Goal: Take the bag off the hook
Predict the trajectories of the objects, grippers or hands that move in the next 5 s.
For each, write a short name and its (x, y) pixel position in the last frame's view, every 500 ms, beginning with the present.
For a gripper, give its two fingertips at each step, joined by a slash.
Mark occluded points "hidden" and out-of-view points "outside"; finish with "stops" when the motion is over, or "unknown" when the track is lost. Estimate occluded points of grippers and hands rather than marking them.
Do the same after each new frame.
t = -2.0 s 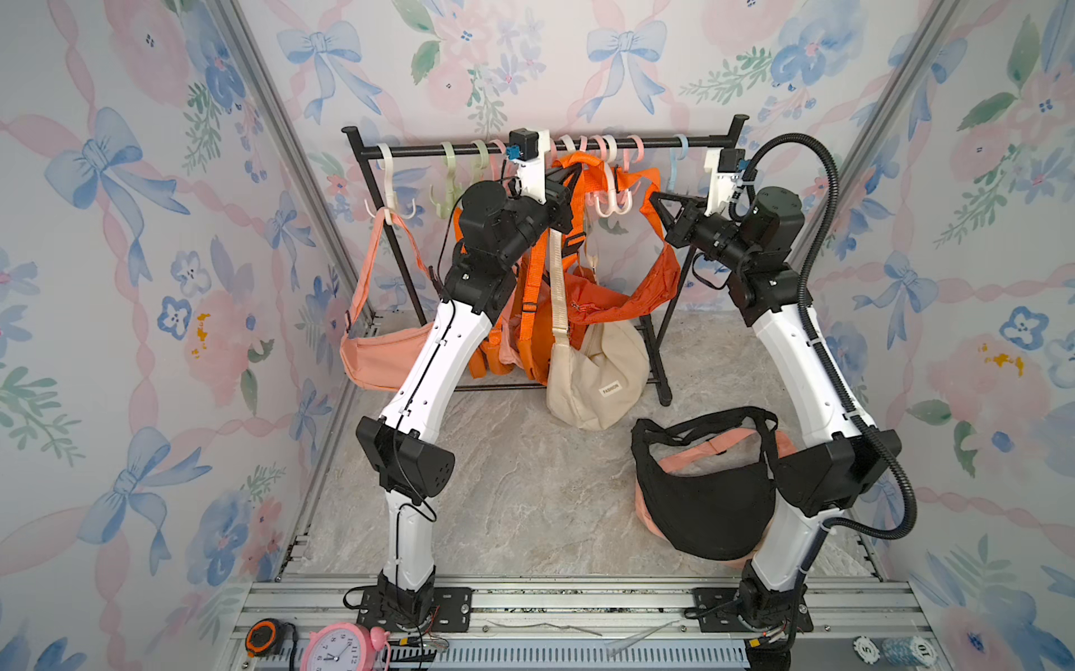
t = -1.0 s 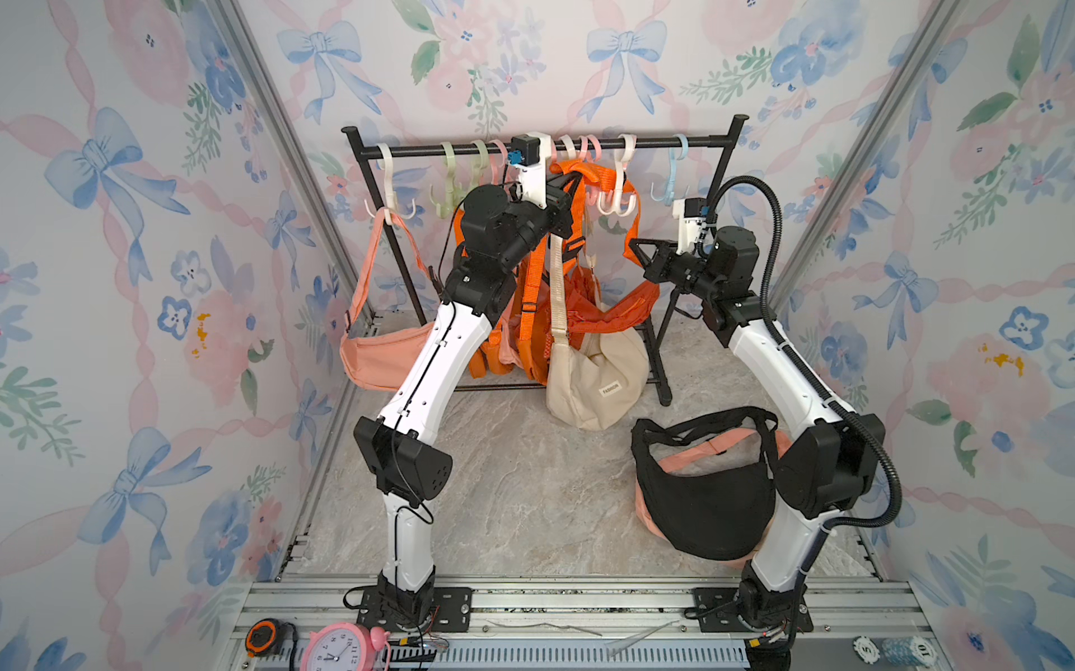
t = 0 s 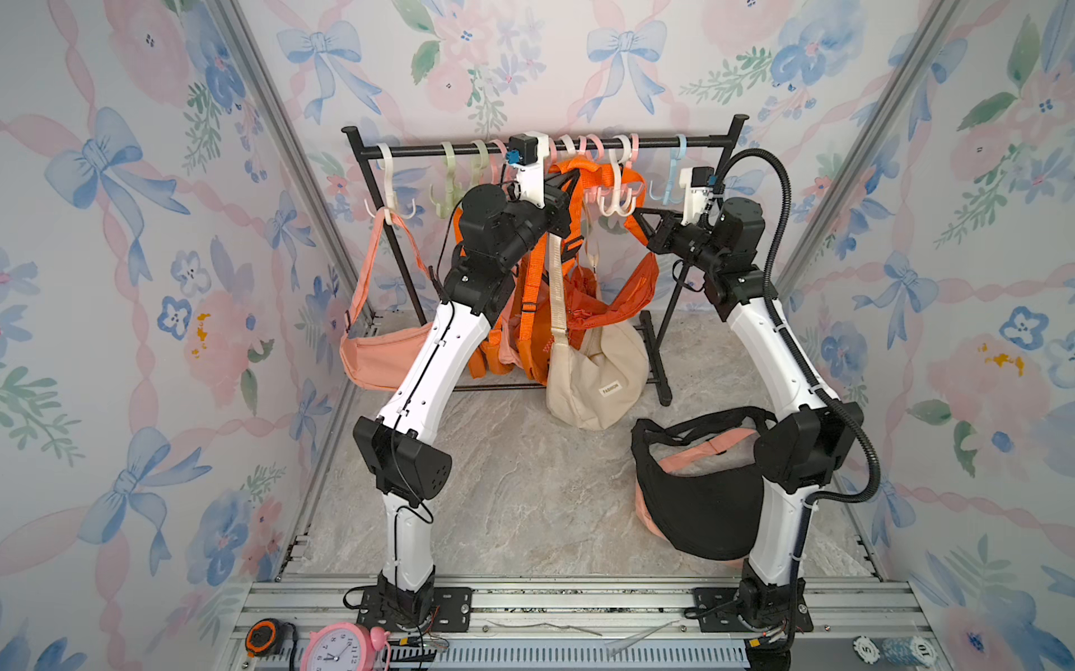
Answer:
dark orange sling bag: (605, 289) (616, 291) (604, 287) (589, 288) (580, 290) (574, 283) (568, 282) (563, 292) (573, 311) (625, 331) (645, 322)
dark orange zippered waist bag: (568, 309) (568, 309) (565, 309) (562, 309) (556, 309) (551, 309) (544, 309) (543, 309) (545, 309) (558, 309) (562, 309)
left gripper: (574, 169)/(580, 176) (570, 162)/(575, 169) (564, 153)/(569, 160) (559, 154)/(564, 161) (554, 163)/(559, 169) (546, 148)/(551, 154) (527, 131)/(532, 138) (501, 164)/(506, 171) (533, 217)/(539, 225) (643, 260)/(658, 275) (671, 306)/(689, 322)
right gripper: (635, 208)/(633, 215) (653, 205)/(651, 212) (636, 223)/(634, 229) (604, 237)/(603, 244) (574, 238)/(573, 245) (564, 215)/(563, 221) (569, 210)/(568, 216) (564, 221)/(562, 228) (585, 231)/(585, 243) (687, 227)/(698, 270) (684, 229)/(697, 268)

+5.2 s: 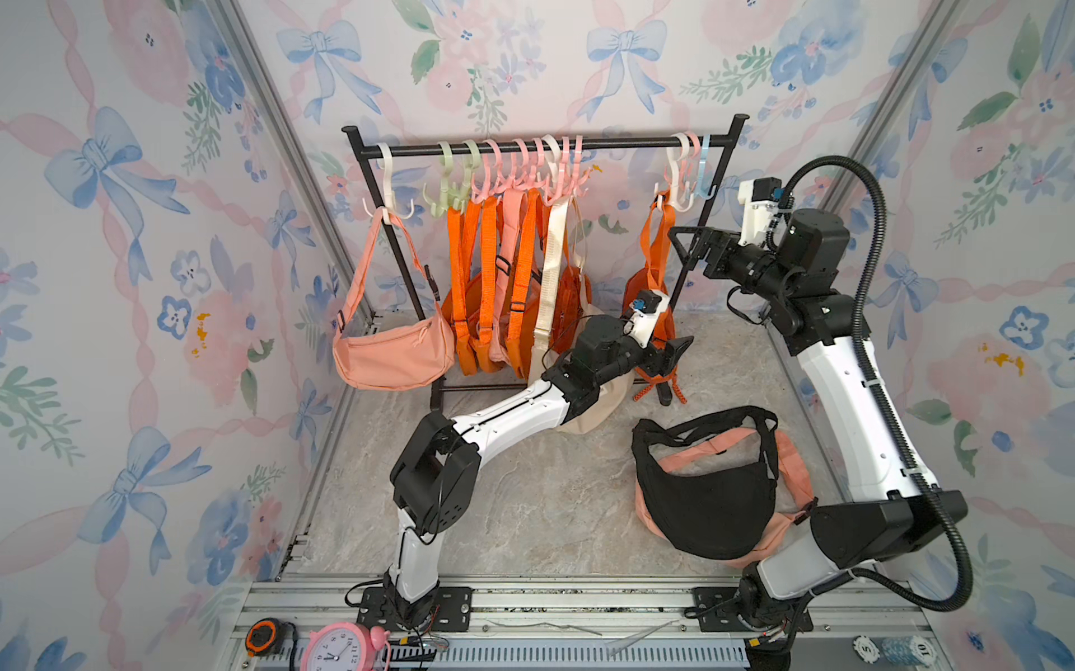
dark orange sling bag: (650, 315) (648, 324) (653, 323) (659, 322) (664, 321) (668, 327) (675, 321) (660, 296) (638, 268) (634, 269) (632, 258)
left gripper: (674, 325)/(692, 341) (647, 347)/(667, 354) (647, 311)/(669, 316) (648, 275)/(672, 278) (665, 263)/(684, 262) (675, 262)/(682, 265) (666, 252)/(671, 257) (632, 219)/(638, 224) (593, 181)/(600, 186) (597, 176)/(604, 182) (597, 156)/(603, 161)
right gripper: (672, 230)/(685, 265) (618, 242)/(623, 268) (652, 242)/(654, 263) (685, 243)/(685, 258) (702, 242)/(702, 254) (710, 247)/(708, 257) (716, 239)/(714, 246) (723, 214)/(721, 222) (731, 186)/(727, 195) (716, 210)/(712, 219) (716, 204)/(713, 212)

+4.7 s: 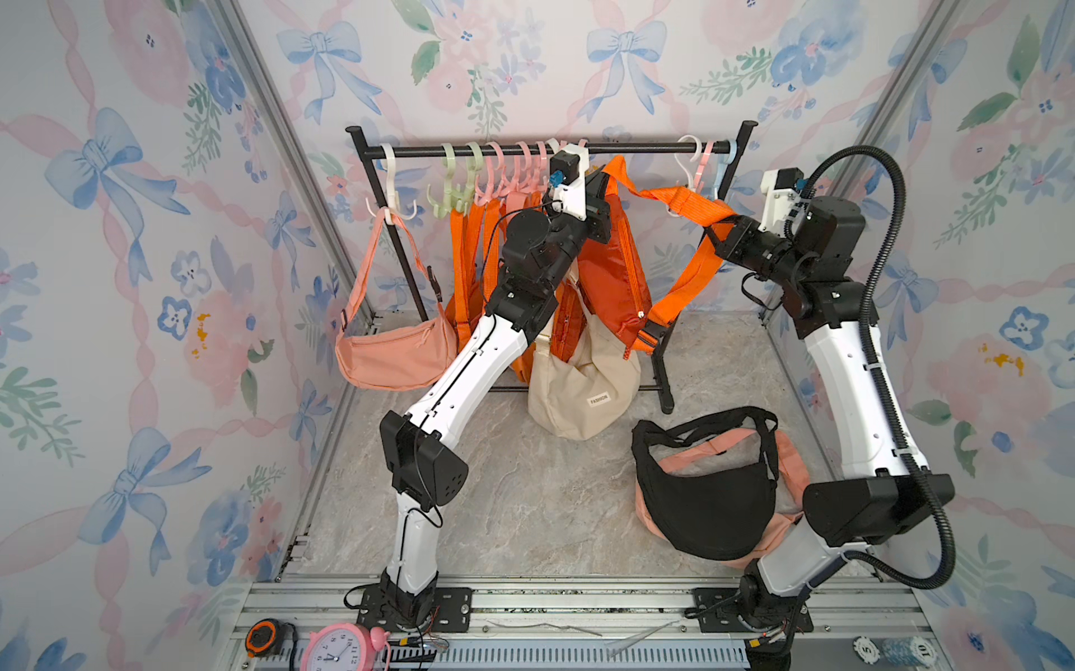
dark orange sling bag: (630, 270) (634, 250) (634, 249) (643, 265) (673, 378) (732, 495) (714, 500) (707, 486) (705, 470) stops
left gripper: (601, 171)/(608, 176) (593, 146)/(600, 151) (593, 142)/(599, 147) (608, 168)/(614, 173) (637, 290)/(644, 295) (677, 429)/(684, 434) (655, 441)/(662, 446) (643, 416)/(660, 416) (633, 398)/(652, 404) (582, 317)/(600, 319) (569, 268)/(587, 269)
right gripper: (709, 223)/(705, 231) (721, 191)/(717, 200) (707, 203)/(705, 210) (722, 209)/(719, 216) (795, 286)/(791, 294) (835, 384)/(830, 393) (761, 366)/(756, 374) (769, 332)/(764, 341) (716, 382)/(707, 406) (659, 317)/(668, 351) (611, 263)/(627, 293)

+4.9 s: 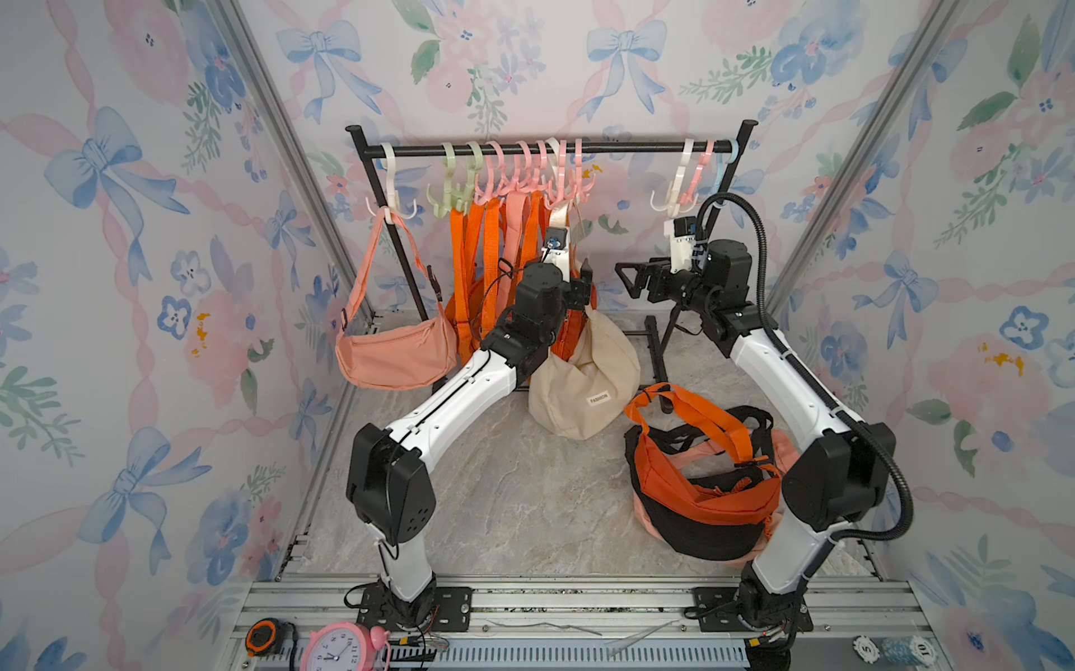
cream shoulder bag: (583, 377) (583, 377) (583, 376) (582, 370) (580, 364) (581, 361) (655, 428) (700, 495) (699, 495) (699, 461) (699, 461)
left gripper: (569, 268)/(588, 268) (566, 268)/(581, 270) (558, 275)/(566, 277) (566, 259)/(572, 261) (570, 235)/(577, 238) (564, 213)/(571, 216) (655, 302)/(662, 307) (685, 341)/(692, 346) (685, 366)/(692, 371) (655, 356)/(670, 369) (561, 304)/(581, 305)
right gripper: (616, 265)/(632, 295) (590, 255)/(610, 283) (569, 262)/(592, 290) (569, 247)/(580, 265) (587, 222)/(588, 231) (632, 190)/(630, 198) (811, 247)/(806, 255) (810, 324)/(805, 334) (756, 357)/(751, 366) (766, 342)/(751, 367) (694, 285)/(699, 324)

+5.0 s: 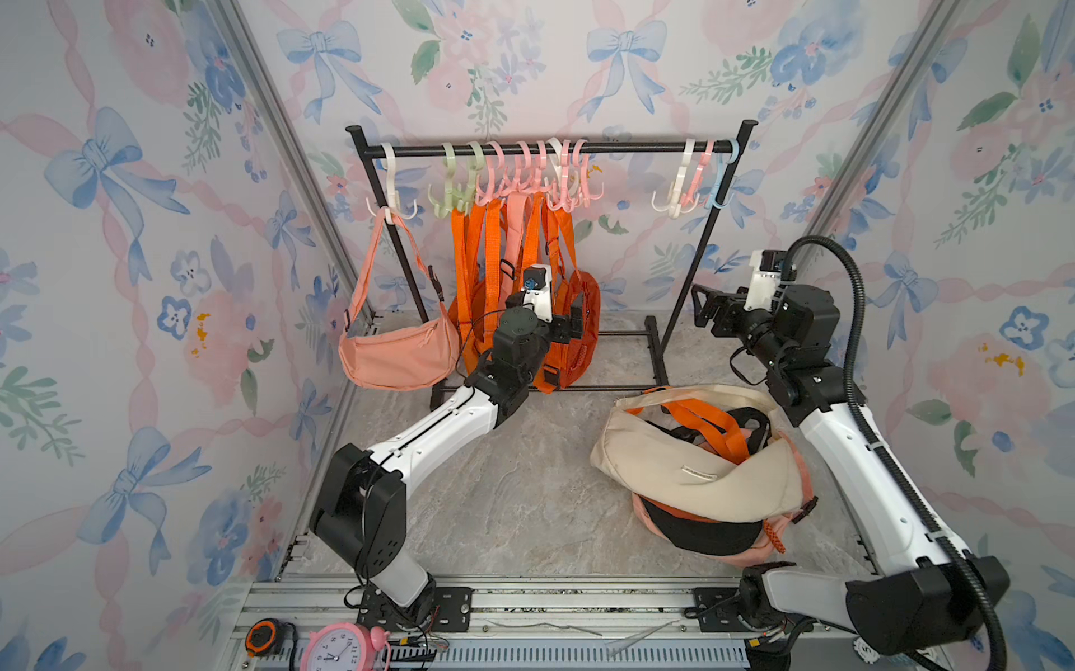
dark orange zippered waist bag: (573, 320) (573, 320) (575, 320) (582, 321) (600, 323) (601, 324) (588, 308) (583, 304) (593, 315) (657, 363) (717, 451)
left gripper: (561, 304)/(581, 305) (526, 304)/(546, 305) (548, 298)/(568, 300) (561, 292)/(578, 294) (561, 288)/(573, 290) (557, 272)/(565, 275) (547, 217)/(553, 221) (548, 178)/(555, 181) (538, 182)/(545, 187) (571, 247)/(578, 252) (641, 314)/(648, 319)
right gripper: (694, 285)/(699, 324) (588, 265)/(606, 295) (575, 256)/(592, 284) (577, 251)/(587, 270) (606, 252)/(606, 259) (631, 252)/(629, 258) (627, 238)/(625, 245) (632, 242)/(630, 248) (659, 253)/(658, 260) (746, 303)/(744, 310) (821, 387)/(816, 394)

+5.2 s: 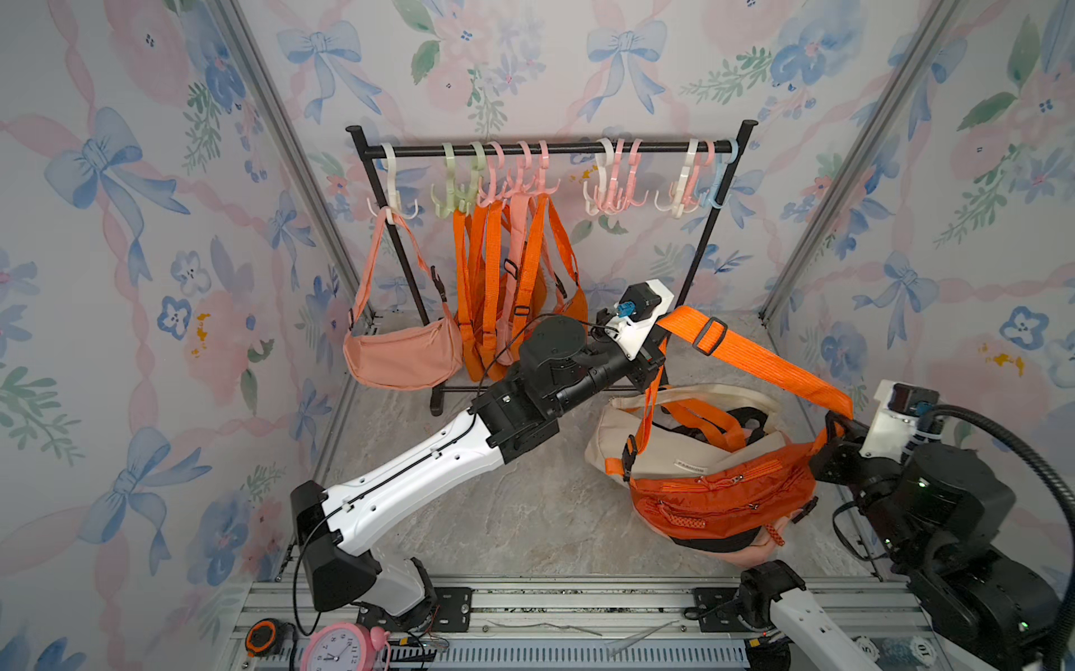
bright orange crescent bag: (548, 337) (548, 337) (548, 337) (548, 337) (549, 337) (551, 336) (556, 333) (557, 332) (547, 330) (543, 322) (504, 384)
left gripper: (662, 327)/(669, 332) (682, 361)/(689, 366) (681, 358)/(695, 370) (623, 337)/(642, 346) (534, 285)/(552, 286) (528, 275)/(545, 276) (536, 271)/(549, 273) (537, 265)/(545, 269) (525, 247)/(532, 250) (509, 229)/(516, 232) (465, 277)/(472, 282)
right gripper: (833, 414)/(828, 421) (795, 434)/(786, 445) (780, 427)/(770, 443) (751, 372)/(739, 413) (646, 295)/(656, 334) (592, 260)/(607, 293) (573, 251)/(590, 281) (558, 250)/(573, 273) (561, 250)/(561, 257) (566, 246)/(565, 253) (563, 310)/(561, 317)

